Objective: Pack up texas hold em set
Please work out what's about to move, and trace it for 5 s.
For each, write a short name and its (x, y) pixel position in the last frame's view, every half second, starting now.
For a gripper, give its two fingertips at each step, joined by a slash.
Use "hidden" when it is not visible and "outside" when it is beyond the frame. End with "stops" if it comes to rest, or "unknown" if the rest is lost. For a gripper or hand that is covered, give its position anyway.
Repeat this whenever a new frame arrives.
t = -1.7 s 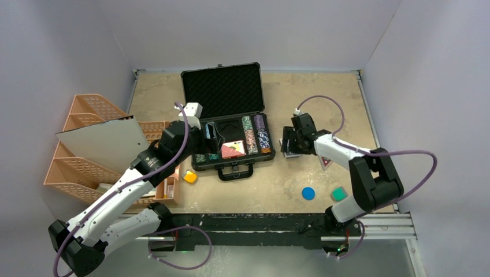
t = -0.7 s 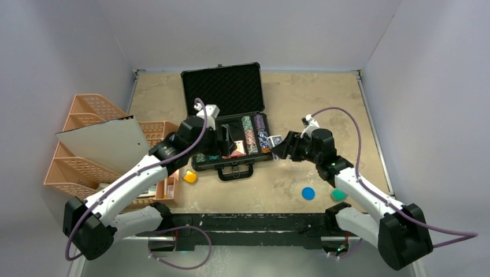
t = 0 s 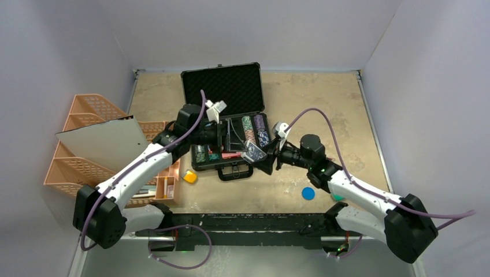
blue card deck: (253, 152) (248, 148) (242, 144) (233, 133) (229, 122) (231, 124) stops
robot's left gripper: (237, 150)/(247, 149) (243, 161)/(248, 157) (244, 163)/(245, 162) (228, 135)/(231, 134) (225, 127)/(228, 125) (229, 125)/(232, 124) (217, 118)/(230, 112) (218, 124)/(228, 121) (220, 126)/(228, 123) (219, 126)/(231, 121) (216, 123)/(229, 120)
robot's right gripper: (252, 162)/(258, 150) (250, 167)/(255, 153) (247, 170)/(252, 155) (246, 159)/(255, 141) (251, 150)/(263, 138) (252, 148)/(265, 137) (251, 151)/(265, 141) stops

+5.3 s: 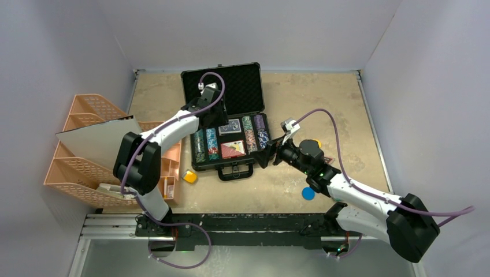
robot's left gripper: (217, 124)/(226, 122) (220, 128)/(223, 127) (216, 128)/(224, 126) (204, 115)/(216, 114) (193, 126)/(208, 126) (192, 132)/(207, 133) (191, 133)/(207, 133) stops
robot's right gripper: (251, 152)/(265, 143) (251, 152)/(266, 143) (253, 150)/(269, 142) (273, 131)/(294, 134) (290, 146)/(311, 152) (288, 151)/(305, 155) (290, 152)/(303, 156) (289, 152)/(301, 155) (278, 133)/(290, 136) (224, 131)/(236, 129) (220, 125)/(232, 122)

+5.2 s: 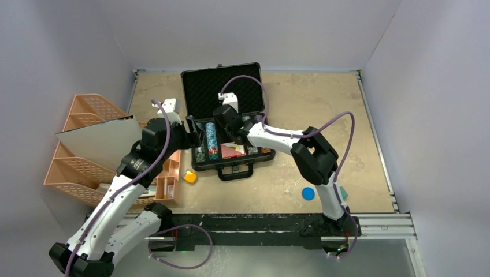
robot's left gripper: (188, 132)/(204, 132) (187, 132)/(203, 131) (187, 132)/(203, 131) (188, 133)/(204, 133) (188, 133)/(204, 133) (188, 133)/(204, 133) (187, 133)/(203, 132) (190, 135)/(206, 134) (190, 135)/(206, 134) (185, 123)/(202, 122) (181, 117)/(198, 116)
robot's right gripper: (220, 127)/(233, 125) (223, 124)/(241, 122) (287, 128)/(309, 134) (315, 148)/(333, 161) (316, 153)/(331, 167) (319, 150)/(331, 163) (317, 152)/(329, 165) (319, 154)/(330, 165) (317, 147)/(328, 157) (254, 139)/(268, 140) (220, 146)/(234, 143)

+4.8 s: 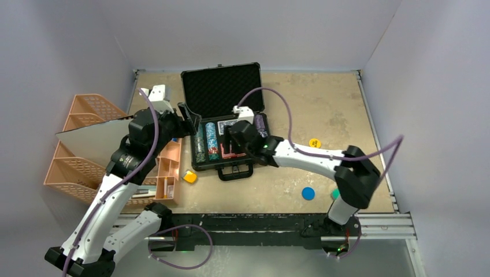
blue round button: (308, 194) (308, 194) (308, 194) (308, 194) (308, 194) (308, 194) (308, 194) (308, 194) (308, 194) (303, 190) (278, 169)
robot's right gripper: (225, 143)/(239, 141) (222, 149)/(237, 145) (223, 149)/(241, 145) (251, 144)/(271, 144) (294, 168)/(313, 179) (302, 177)/(314, 194) (303, 179)/(313, 197) (308, 184)/(319, 201) (308, 188)/(316, 200) (305, 186)/(313, 196) (277, 161)/(287, 167)

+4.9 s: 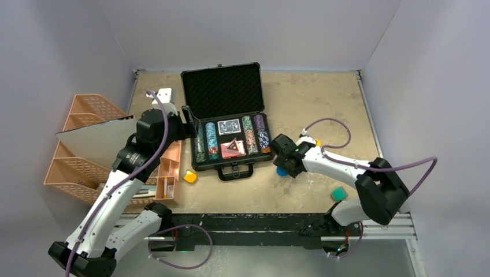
blue round button: (282, 171) (263, 163) (263, 174) (264, 174) (264, 174) (266, 174) (255, 164) (241, 151) (233, 144) stops
robot's right gripper: (280, 164)/(290, 171) (260, 153)/(273, 157) (242, 144)/(257, 146) (259, 164)/(275, 163) (256, 173)/(270, 170) (259, 173)/(270, 171) (248, 152)/(259, 152) (228, 139)/(240, 137) (225, 144)/(241, 139) (264, 122)/(284, 124) (305, 135)/(323, 145)

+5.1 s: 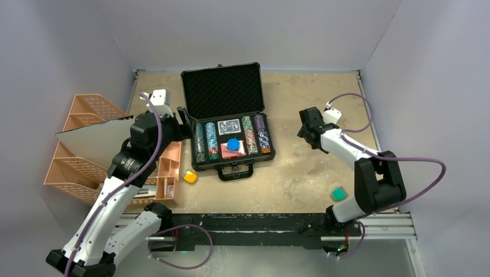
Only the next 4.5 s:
yellow round button: hidden (314, 143) (313, 143) (313, 143) (313, 144) (309, 145) hidden hidden hidden (226, 127)
robot's right gripper: (308, 135)/(326, 146) (309, 139)/(325, 148) (310, 138)/(320, 144) (307, 138)/(320, 145) (310, 141)/(319, 146) (300, 139)/(310, 143) (244, 130)/(255, 131) (223, 126)/(233, 125) (219, 127)/(235, 125) (254, 119)/(273, 120)

